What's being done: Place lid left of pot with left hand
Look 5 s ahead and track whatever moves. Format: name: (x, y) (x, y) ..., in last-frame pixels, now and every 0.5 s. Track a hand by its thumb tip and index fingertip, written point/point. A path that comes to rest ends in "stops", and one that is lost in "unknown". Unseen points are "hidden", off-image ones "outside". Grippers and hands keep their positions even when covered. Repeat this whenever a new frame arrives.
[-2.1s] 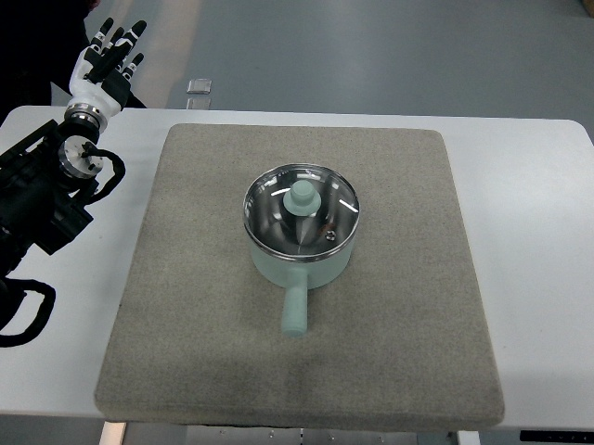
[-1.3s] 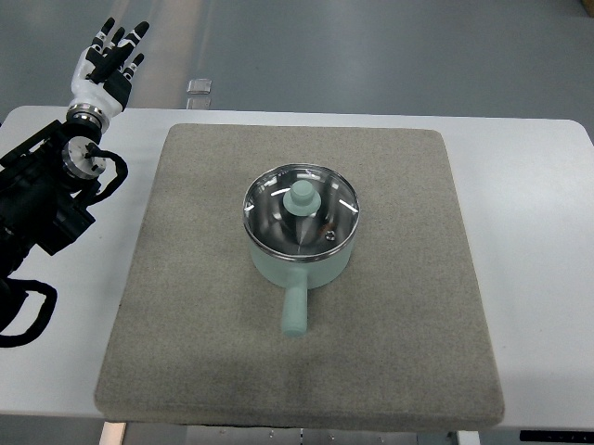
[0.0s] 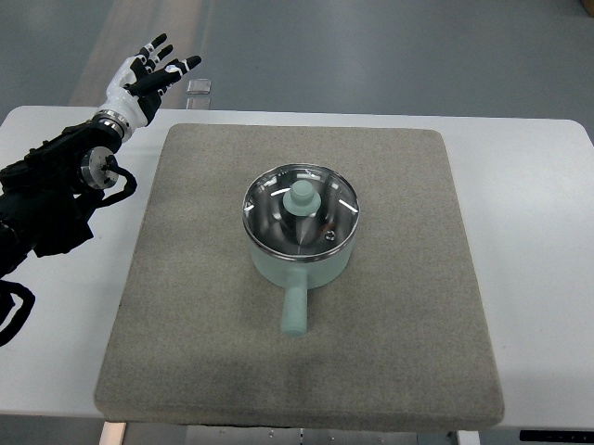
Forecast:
white and black robot hand: (199, 59)/(165, 35) (219, 89)/(204, 35) (230, 161)/(263, 96) (243, 158)/(301, 91) (264, 164)/(332, 96) (277, 173)/(351, 110) (266, 204)/(351, 165) (265, 211)/(353, 188) (259, 204)/(347, 184) (261, 205)/(339, 190) (268, 206)/(331, 197)

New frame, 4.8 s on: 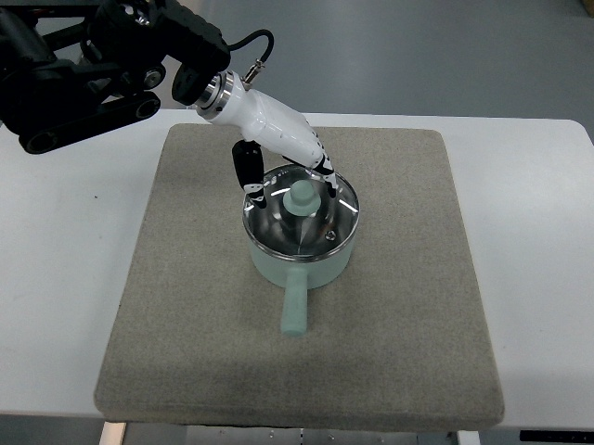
glass lid with mint green knob: (302, 211) (302, 211) (302, 211) (300, 209) (302, 205) (309, 196) (289, 164) (239, 135) (193, 119) (190, 140) (206, 164)
white and black robot hand: (264, 207)/(333, 196) (274, 205)/(327, 199) (285, 202)/(320, 202) (288, 199)/(316, 199) (292, 192)/(318, 192) (300, 182)/(326, 181) (279, 151)/(303, 147) (229, 123)/(251, 118) (182, 110)/(201, 100) (181, 131)/(199, 121) (199, 156)/(216, 147)

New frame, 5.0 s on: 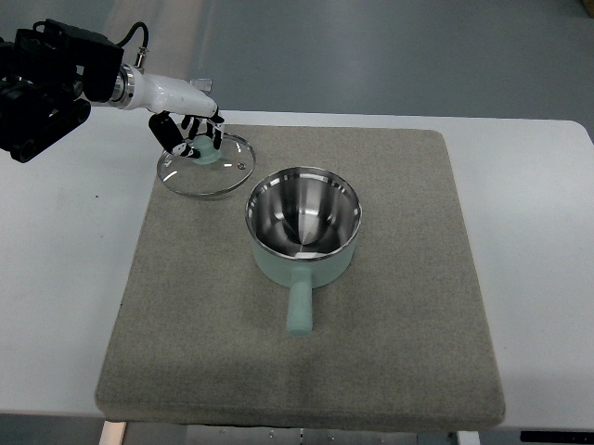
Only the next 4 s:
glass lid with mint green knob: (206, 164) (210, 172) (213, 169) (222, 167) stops
white and black robot hand: (199, 156)/(216, 147) (203, 165)/(220, 156) (206, 161)/(223, 153) (209, 160)/(235, 144) (213, 150)/(250, 115) (200, 80)/(198, 37) (155, 18)/(110, 0) (113, 15)/(57, 0) (101, 21)/(44, 0)

